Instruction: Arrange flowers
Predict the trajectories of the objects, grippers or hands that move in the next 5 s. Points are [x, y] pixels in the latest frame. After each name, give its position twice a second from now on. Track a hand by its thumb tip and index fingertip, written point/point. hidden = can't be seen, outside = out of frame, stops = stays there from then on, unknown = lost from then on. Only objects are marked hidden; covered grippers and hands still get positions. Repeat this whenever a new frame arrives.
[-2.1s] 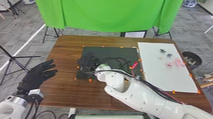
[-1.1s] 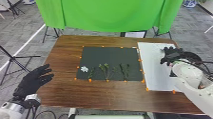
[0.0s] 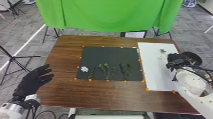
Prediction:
small pink flower: hidden hidden [89, 52] hidden hidden [92, 61] stops
left hand: [29, 74]/[49, 65] [30, 73]/[50, 64] [31, 73]/[52, 63] [32, 72]/[53, 62] [32, 72]/[53, 62] [32, 72]/[53, 62] [32, 72]/[53, 62] [30, 73]/[50, 64] [29, 74]/[49, 65] stops
right hand: [168, 66]/[168, 62] [128, 60]/[127, 55] [89, 53]/[86, 48] [88, 58]/[84, 54] [91, 60]/[87, 56] [91, 61]/[88, 57] [92, 60]/[89, 54] [120, 53]/[119, 39] [157, 60]/[157, 44] [181, 70]/[183, 57] [177, 69]/[181, 61]

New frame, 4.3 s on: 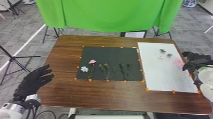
large pink flower: [179, 62] [179, 62] [179, 62] [163, 62] [138, 62] [112, 61] [102, 61] [102, 63] stops
left hand: [29, 75]/[49, 65] [29, 75]/[49, 65] [30, 75]/[50, 66] [30, 75]/[50, 66] [31, 75]/[51, 65] stops
right hand: [183, 69]/[183, 54] [177, 71]/[182, 60] [177, 67]/[179, 61] [162, 65]/[162, 60] [137, 64]/[136, 59] [112, 63]/[110, 58] [102, 63]/[100, 58] [102, 64]/[100, 58] [102, 63]/[101, 56] [102, 58]/[100, 47] [126, 60]/[126, 49]

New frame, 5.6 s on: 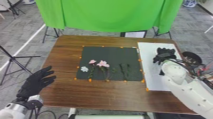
white flower with yellow centre: hidden hidden hidden [141, 55] [119, 58] [113, 64] [112, 66] [112, 68] stops
right hand: [154, 62]/[158, 51] [157, 61]/[160, 55] [152, 59]/[154, 54] [139, 56]/[140, 51] [118, 60]/[117, 55] [113, 66]/[111, 61] [113, 64]/[112, 57] [114, 60]/[114, 50] [122, 56]/[124, 44] [152, 55]/[157, 42] [165, 58]/[170, 49]

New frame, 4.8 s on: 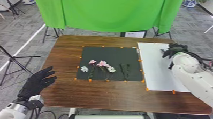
round blue-grey flower: hidden hidden hidden hidden [129, 52] hidden hidden hidden hidden [123, 61] [123, 61]
right hand: [163, 57]/[170, 46] [167, 60]/[171, 55] [164, 59]/[166, 55] [144, 57]/[146, 52] [129, 56]/[130, 51] [126, 59]/[127, 54] [123, 62]/[123, 57] [122, 60]/[124, 54] [123, 59]/[124, 51] [124, 59]/[125, 50] [128, 55]/[130, 45]

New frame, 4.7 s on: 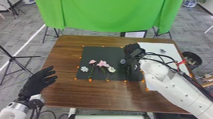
dark star-shaped flower: [163, 51] [163, 51] hidden hidden [162, 55] [153, 56] [143, 62] [135, 69] [133, 69] stops
left hand: [33, 76]/[53, 67] [33, 76]/[53, 67] [33, 76]/[53, 67] [33, 76]/[53, 67] [33, 76]/[54, 67] [33, 76]/[54, 67] [33, 76]/[54, 67] [33, 76]/[54, 67] [33, 76]/[53, 67] [35, 75]/[54, 65] [39, 71]/[54, 60]
right hand: [125, 59]/[125, 50] [131, 53]/[132, 42] [150, 53]/[153, 39] [157, 55]/[159, 44] [162, 57]/[162, 51] [154, 59]/[153, 54] [144, 64]/[143, 60] [137, 71]/[136, 66] [136, 70]/[136, 62] [143, 68]/[140, 56] [159, 65]/[147, 51]

